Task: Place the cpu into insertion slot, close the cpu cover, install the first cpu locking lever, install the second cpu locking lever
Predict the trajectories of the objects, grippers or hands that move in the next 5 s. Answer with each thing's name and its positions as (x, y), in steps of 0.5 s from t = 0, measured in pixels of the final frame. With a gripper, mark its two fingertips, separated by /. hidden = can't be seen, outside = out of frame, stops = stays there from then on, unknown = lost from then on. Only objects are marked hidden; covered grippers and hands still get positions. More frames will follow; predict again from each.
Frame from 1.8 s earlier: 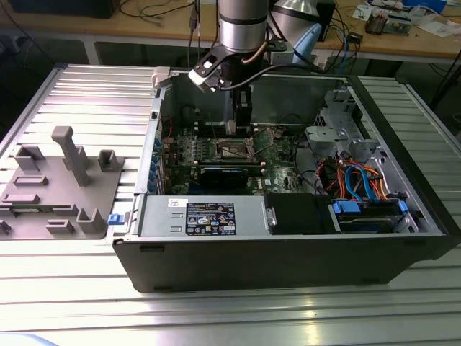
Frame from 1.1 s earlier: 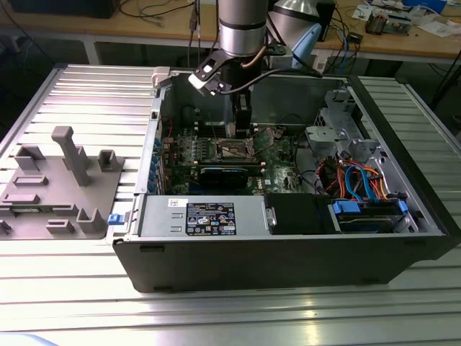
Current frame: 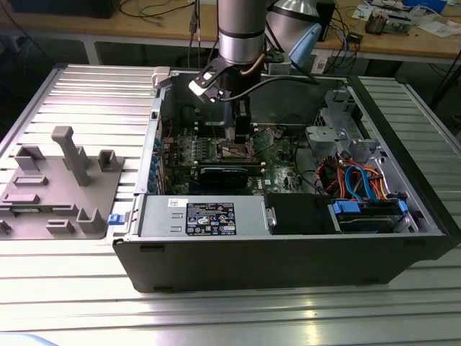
silver square CPU: (236, 134) (236, 135) (235, 139) (234, 144) stops
gripper: (239, 142)/(237, 129) (239, 142)/(237, 129) (238, 148)/(236, 135) (237, 152)/(235, 140) (236, 153)/(234, 141) (236, 154)/(234, 142) stops

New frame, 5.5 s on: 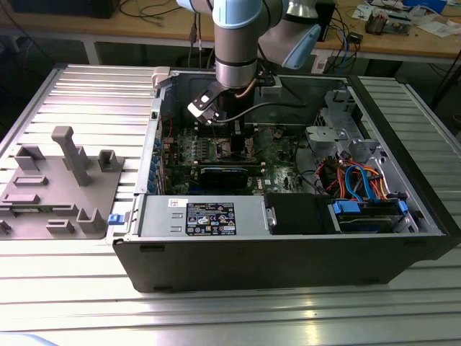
gripper: (235, 157)/(233, 143) (235, 157)/(233, 142) (235, 157)/(233, 142) (235, 157)/(233, 142) (235, 157)/(233, 143) (235, 157)/(233, 142) (235, 155)/(233, 141) (235, 154)/(233, 139) (235, 150)/(234, 139) (235, 147)/(234, 142) (234, 145)/(234, 144)

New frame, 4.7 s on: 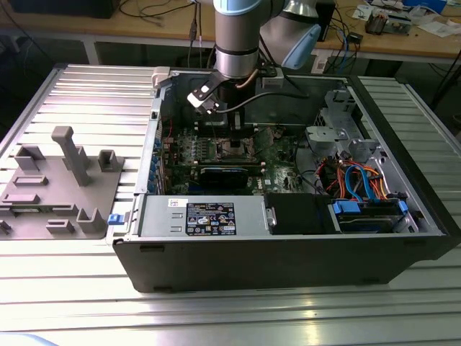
gripper: (235, 147)/(234, 142) (234, 145)/(234, 144) (234, 145)/(234, 144) (234, 145)/(234, 144) (234, 145)/(234, 144) (232, 144)/(232, 144) (232, 144)/(232, 144) (232, 140)/(232, 140) (233, 135)/(233, 135) (233, 132)/(233, 132) (233, 131)/(233, 130)

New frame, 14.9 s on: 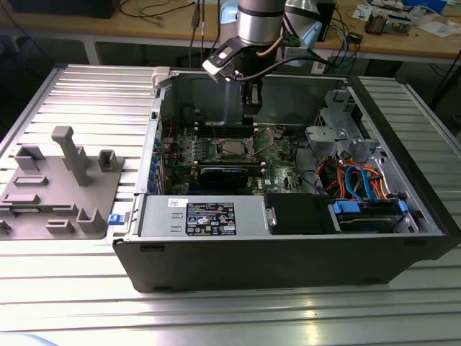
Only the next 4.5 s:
gripper: (246, 124)/(246, 124) (248, 124)/(248, 124) (248, 124)/(248, 124) (249, 124)/(249, 124) (250, 124)/(250, 124) (251, 124)/(251, 124) (253, 124)/(253, 124) (254, 124)/(254, 124) stops

